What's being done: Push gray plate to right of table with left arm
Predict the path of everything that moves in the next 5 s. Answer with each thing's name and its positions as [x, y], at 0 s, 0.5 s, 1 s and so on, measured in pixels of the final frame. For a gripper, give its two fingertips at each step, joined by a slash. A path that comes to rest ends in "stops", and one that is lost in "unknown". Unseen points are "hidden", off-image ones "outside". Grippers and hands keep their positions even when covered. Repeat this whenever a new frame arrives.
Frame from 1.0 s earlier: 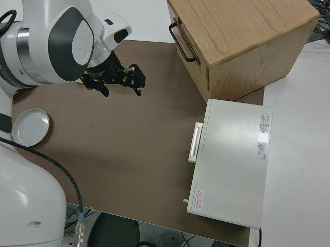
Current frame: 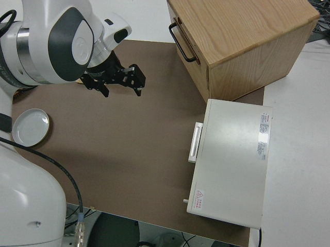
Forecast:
gray plate: [31, 128] [31, 128] [31, 128] [31, 128] [31, 128] [31, 128] [31, 128] [31, 127] [31, 127] [37, 127] [46, 129]
left gripper: outside outside outside outside outside outside outside [18, 120]/[7, 124] [18, 123]/[13, 125] [23, 126]/[21, 128] [31, 128]/[29, 130]

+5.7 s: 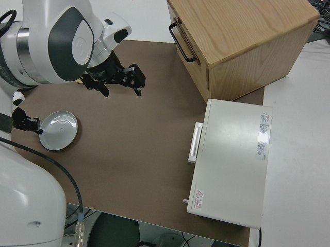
gray plate: [58, 131] [73, 137] [84, 141] [95, 146] [102, 147] [108, 148] stops
left gripper: [42, 132]/[40, 133] [56, 139]/[54, 141] [66, 144]/[64, 146] [77, 150]/[75, 151] [85, 152]/[83, 153] [93, 153]/[91, 155] [94, 150]/[81, 155] [80, 140]/[62, 144] outside outside outside

